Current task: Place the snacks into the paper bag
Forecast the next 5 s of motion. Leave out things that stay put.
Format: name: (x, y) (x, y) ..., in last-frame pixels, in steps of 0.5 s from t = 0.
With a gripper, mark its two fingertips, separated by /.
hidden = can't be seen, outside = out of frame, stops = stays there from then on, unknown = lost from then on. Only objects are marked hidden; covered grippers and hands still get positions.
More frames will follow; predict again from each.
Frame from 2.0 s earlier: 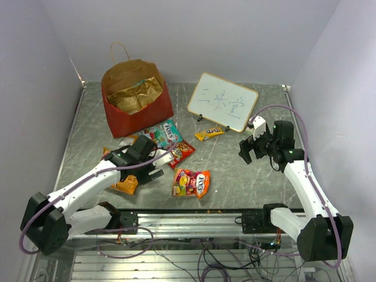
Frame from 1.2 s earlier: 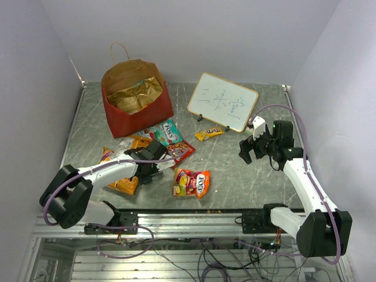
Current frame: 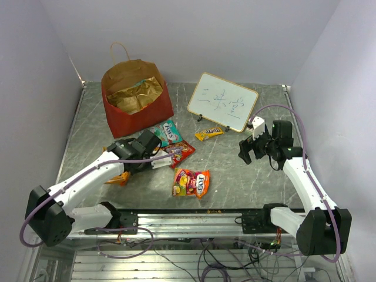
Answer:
large orange chip bag: (127, 161) (136, 161) (146, 151) (155, 124) (154, 98) (148, 75) (136, 70) (137, 72) (143, 78) (147, 83) (147, 88)
robot's left gripper: (135, 165)/(135, 165) (139, 160)/(139, 160) (148, 141)/(148, 141) (151, 115)/(151, 115) (148, 77)/(148, 77) (136, 52)/(136, 52) (117, 47)/(117, 47) (126, 54)/(126, 54) (138, 62)/(138, 62) (145, 67)/(145, 67) (148, 70)/(148, 70)

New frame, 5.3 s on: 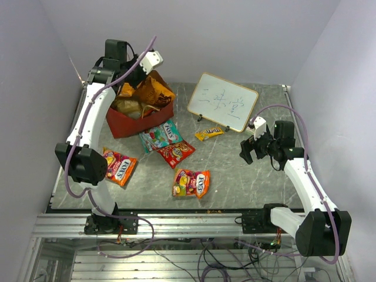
large orange chip bag: (146, 92) (142, 90) (141, 93) (142, 96) (141, 97) (139, 98) stops
robot's left gripper: (146, 77)/(146, 77) (142, 77)/(142, 77) (143, 79)/(143, 79) (144, 88)/(144, 88) (138, 91)/(139, 92) (129, 87)/(135, 91) (125, 83)/(135, 90) (128, 90)/(132, 93) (121, 99)/(126, 102) (116, 90)/(126, 96) (102, 78)/(122, 88)

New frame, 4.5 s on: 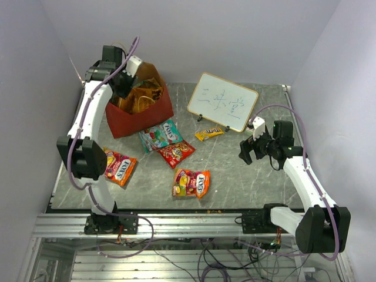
teal Fox's candy bag: (160, 136) (160, 136) (160, 136) (160, 136) (160, 136) (160, 136) (158, 137) (156, 138) (170, 134) (187, 132) (187, 132)
red snack packet: (176, 152) (176, 152) (176, 152) (176, 152) (176, 152) (176, 152) (175, 154) (174, 155) (183, 150) (201, 139) (200, 140)
robot's left gripper: (116, 88)/(126, 95) (102, 79)/(122, 89) (98, 102)/(120, 111) (102, 122)/(123, 131) (90, 130)/(112, 135) (90, 130)/(111, 133) (91, 130)/(112, 133) (93, 128)/(113, 132) (101, 121)/(119, 127) (110, 118)/(126, 127) (138, 121)/(148, 135)
robot's right gripper: (239, 155)/(254, 144) (240, 155)/(254, 143) (239, 154)/(254, 142) (234, 151)/(246, 138) (198, 139)/(206, 128) (178, 135)/(186, 132) (169, 137)/(175, 135) (169, 139)/(169, 139) (177, 129)/(177, 129) (187, 135)/(187, 134) (193, 131)/(193, 130)

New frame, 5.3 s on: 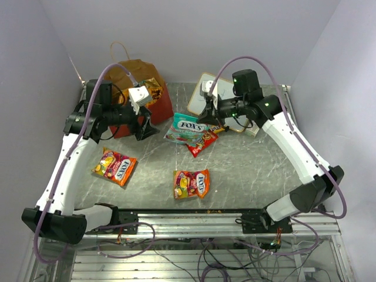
teal Fox's candy bag: (187, 129) (187, 123) (189, 122) (190, 123) (190, 122) (174, 100) (155, 82) (148, 84) (140, 86) (137, 92) (138, 98)
robot's left gripper: (152, 114)/(160, 130) (169, 116)/(175, 133) (174, 119)/(179, 134) (178, 127)/(179, 128) (174, 132)/(174, 132) (156, 111)/(156, 111) (126, 80)/(126, 80) (114, 82)/(114, 82) (118, 87)/(118, 87) (125, 93)/(125, 93) (128, 100)/(128, 100)
robot's right gripper: (196, 122)/(196, 121) (197, 115)/(197, 114) (202, 109)/(202, 108) (204, 108)/(204, 107) (207, 116)/(209, 106) (217, 127)/(221, 111) (222, 142)/(228, 129) (232, 151)/(240, 140) stops

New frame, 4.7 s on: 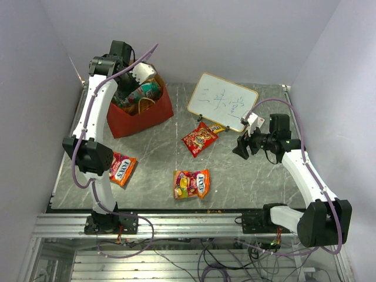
robot's left gripper: (126, 97)/(126, 97) (130, 102)/(130, 103) (125, 99)/(129, 104) (124, 93)/(130, 100) (127, 98)/(131, 102) (126, 96)/(132, 102) (116, 78)/(128, 88) (107, 82)/(127, 94) (105, 96)/(126, 107) (103, 101)/(124, 111) (101, 105)/(122, 114)
robot's right gripper: (233, 150)/(242, 140) (233, 150)/(241, 140) (233, 151)/(241, 141) (233, 151)/(241, 141) (233, 152)/(241, 141) (233, 152)/(242, 141) (233, 152)/(241, 141) (226, 142)/(236, 133) (211, 135)/(219, 128) (203, 139)/(209, 135) (203, 138)/(203, 138)

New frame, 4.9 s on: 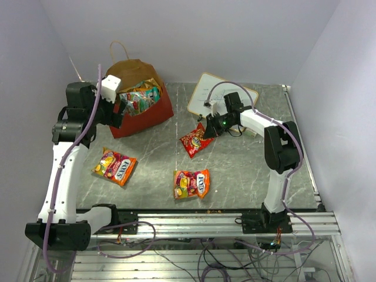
red snack packet: (197, 140) (196, 132) (193, 122) (191, 114) (196, 118) (192, 116) (182, 111) (155, 91) (125, 69) (123, 70) (126, 76)
robot's left gripper: (101, 105)/(122, 114) (110, 108)/(129, 118) (138, 114)/(149, 128) (170, 107)/(177, 119) (184, 119)/(186, 124) (185, 123)/(186, 123) (175, 120)/(175, 120) (141, 98)/(142, 99) (116, 81)/(116, 81) (113, 77)/(113, 78) (119, 77)/(120, 78)
robot's right gripper: (203, 138)/(204, 137) (203, 130)/(203, 130) (200, 117)/(200, 117) (202, 113)/(202, 112) (208, 116)/(208, 115) (208, 120)/(209, 115) (214, 133)/(217, 117) (224, 148)/(231, 133) (231, 151)/(239, 137) (234, 149)/(244, 134) (234, 148)/(245, 134)

